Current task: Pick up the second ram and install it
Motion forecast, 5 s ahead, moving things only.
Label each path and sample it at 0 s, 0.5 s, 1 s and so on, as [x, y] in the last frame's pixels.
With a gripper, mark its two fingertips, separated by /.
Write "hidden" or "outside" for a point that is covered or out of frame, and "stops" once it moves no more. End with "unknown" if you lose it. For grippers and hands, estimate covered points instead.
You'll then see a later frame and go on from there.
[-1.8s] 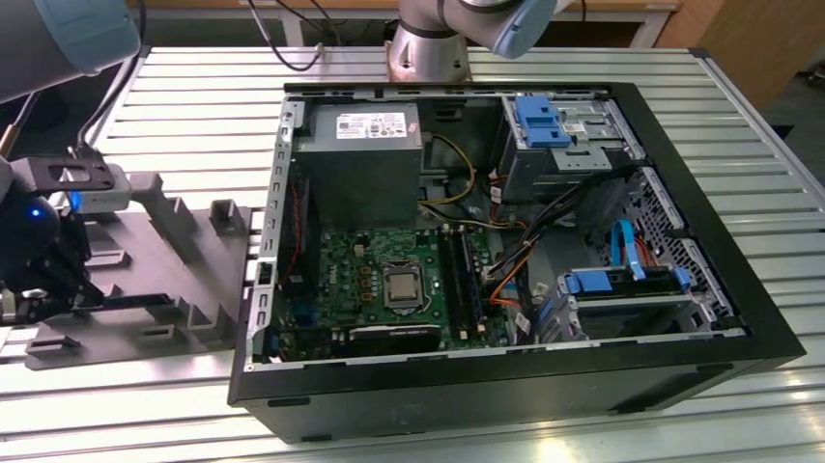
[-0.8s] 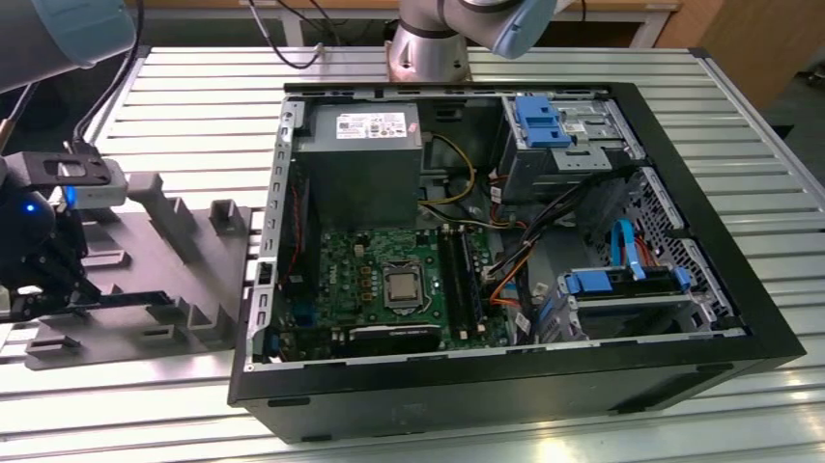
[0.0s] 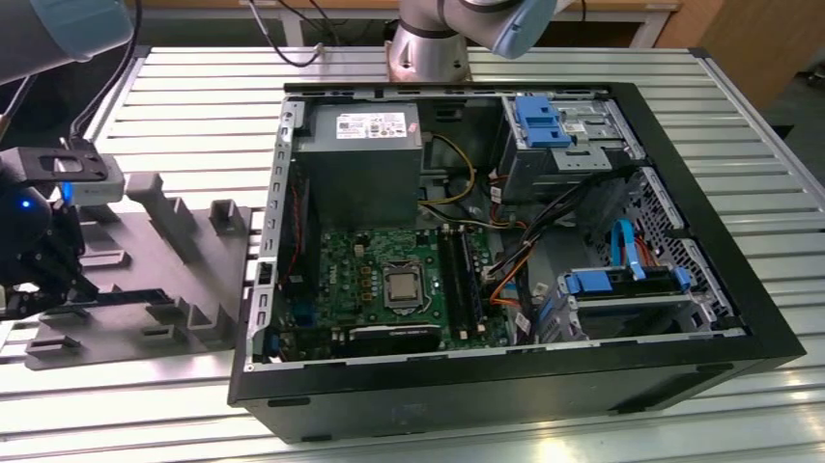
dark RAM stick: [107, 300] [104, 298] [102, 296] [100, 294] [98, 293] [96, 292] stops
gripper: [89, 302]/[88, 303] [86, 300]/[86, 301] [84, 298]/[84, 299] [83, 297]/[82, 298] [81, 296]/[80, 297] [79, 294]/[78, 295] stops

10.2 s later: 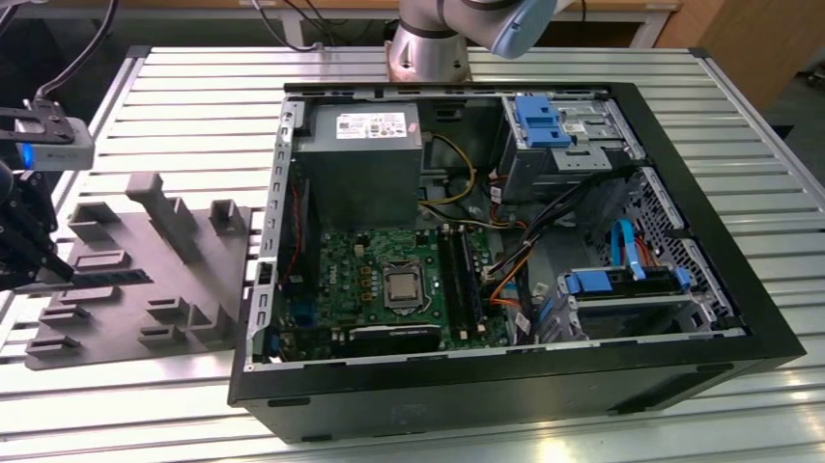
dark RAM stick: [82, 280] [82, 280] [81, 280] [80, 279] [79, 279] [78, 278] [77, 278] [76, 277] [75, 275] [72, 273] [69, 270]

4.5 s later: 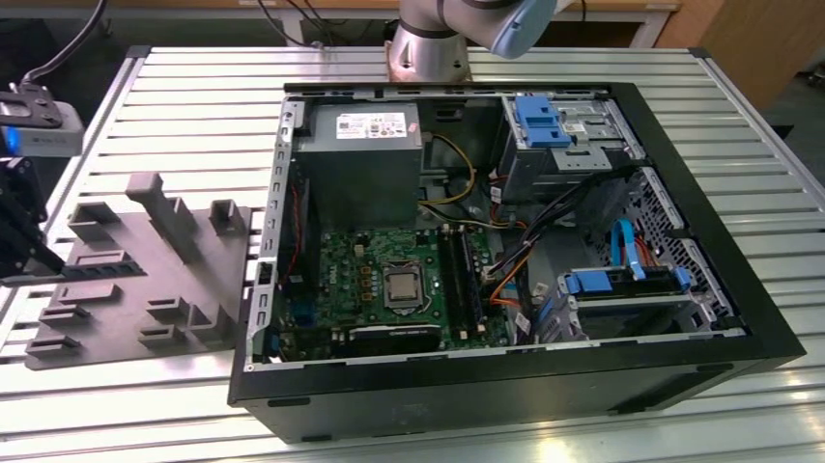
dark RAM stick: [72, 273] [69, 270] [66, 268] [63, 266] [60, 263] [58, 261] [54, 258] [50, 255] [46, 252] stops
gripper: [53, 276]/[53, 278] [51, 274]/[50, 275] [47, 271]/[46, 273] [43, 269]/[43, 270] [39, 266]/[39, 267] [36, 263]/[35, 264] [32, 260]/[32, 262] [29, 258]/[28, 259] [25, 255]/[25, 257] [23, 253]/[22, 255] [20, 251]/[19, 252]

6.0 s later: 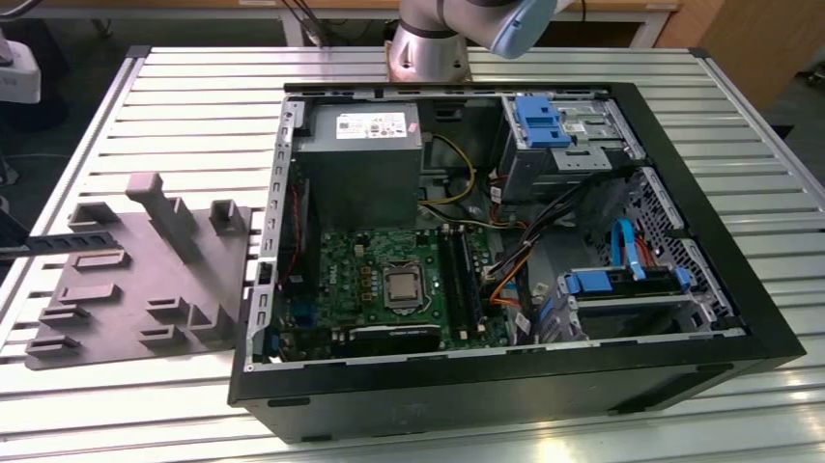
dark RAM stick: [37, 246] [36, 244] [34, 243] [32, 242] [30, 240] [29, 239] [27, 238] [25, 236] [23, 234] stops
gripper: [16, 248]/[15, 250] [14, 247]/[13, 248] [12, 246]/[12, 247] [11, 244]/[10, 246] [9, 243]/[8, 245] [7, 242]/[7, 244] [5, 241]/[5, 242] [3, 239]/[2, 240] [1, 237]/[0, 239] stops

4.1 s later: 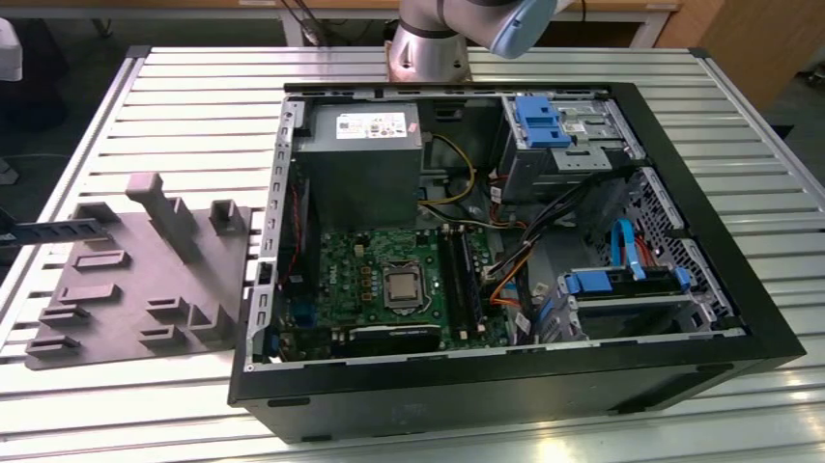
dark RAM stick: [23, 234] [21, 232] [19, 231] [17, 230] [15, 228] [12, 226] [10, 224] [6, 221] [4, 218] [2, 215] [1, 212]
gripper: [0, 237]/outside outside outside outside outside outside outside outside outside outside outside

